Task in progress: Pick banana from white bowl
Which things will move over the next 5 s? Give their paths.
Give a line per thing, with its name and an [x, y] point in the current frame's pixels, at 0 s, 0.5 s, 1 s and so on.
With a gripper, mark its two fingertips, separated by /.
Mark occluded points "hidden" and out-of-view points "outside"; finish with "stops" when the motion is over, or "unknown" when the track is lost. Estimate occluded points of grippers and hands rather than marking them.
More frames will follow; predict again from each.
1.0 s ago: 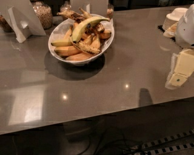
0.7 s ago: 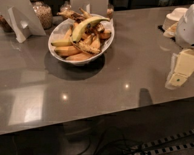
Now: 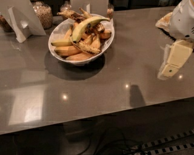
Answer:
robot gripper: [162, 78]/[157, 25] [148, 66]/[141, 14] [134, 55]/[125, 3] [121, 46]/[113, 0] [111, 40]/[104, 0] [106, 37]/[99, 0] [105, 37]/[96, 0] [105, 37]/[93, 0] [99, 34]/[85, 3] [94, 31]/[85, 10] [93, 34]/[82, 10]

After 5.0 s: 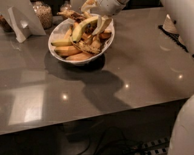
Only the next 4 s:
yellow-green banana: [86, 26] [86, 26] [86, 26] [86, 26] [85, 27] [84, 26] [84, 26] [84, 26] [84, 22]
brown overripe banana: [72, 15] [72, 15] [72, 15] [72, 15] [72, 15] [72, 15] [71, 18] [69, 21] [68, 22]
robot gripper: [93, 34]/[82, 10] [90, 31]/[80, 14] [89, 33]/[79, 14] [88, 33]/[78, 15] [87, 34]/[77, 17] [85, 33]/[76, 21] [84, 33]/[76, 22] [84, 33]/[76, 21] [84, 30]/[75, 19]

